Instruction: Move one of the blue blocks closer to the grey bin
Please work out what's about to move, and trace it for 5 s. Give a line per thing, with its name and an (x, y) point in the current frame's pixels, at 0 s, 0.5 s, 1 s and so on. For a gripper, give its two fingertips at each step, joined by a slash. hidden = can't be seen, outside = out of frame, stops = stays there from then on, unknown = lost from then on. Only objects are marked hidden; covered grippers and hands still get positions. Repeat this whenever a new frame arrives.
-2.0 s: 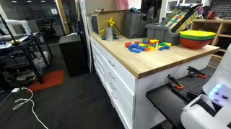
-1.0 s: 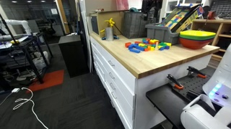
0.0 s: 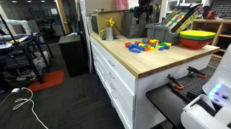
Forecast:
gripper: (147, 22)/(138, 24) (143, 25)/(134, 27) (139, 27)/(131, 29) (138, 27)/(130, 28) (138, 27)/(130, 28) (139, 30)/(130, 31) (139, 36)/(131, 38) (138, 39)/(131, 41) (138, 42)/(131, 44) (140, 44)/(132, 46) (141, 46)/(135, 47)

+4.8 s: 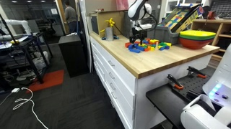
long blue block: (140, 48) (140, 48) (140, 47) (138, 40) (141, 39) (145, 38) (149, 37) (148, 39) (146, 41) stops
gripper: (141, 45)/(134, 47) (139, 47)/(136, 48) (138, 47)/(137, 47) (136, 40)/(135, 40) (140, 38)/(138, 38) (145, 37)/(143, 38) (149, 36)/(148, 37) (151, 36)/(149, 38) (152, 34)/(145, 39) (145, 35)/(137, 39) (141, 35)/(132, 38)

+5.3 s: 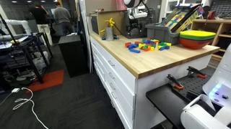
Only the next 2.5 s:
gripper: (139, 35)/(130, 37) (143, 33)/(135, 35) (148, 31)/(140, 33) (153, 30)/(145, 32) (157, 23)/(148, 24) (160, 17)/(150, 17)

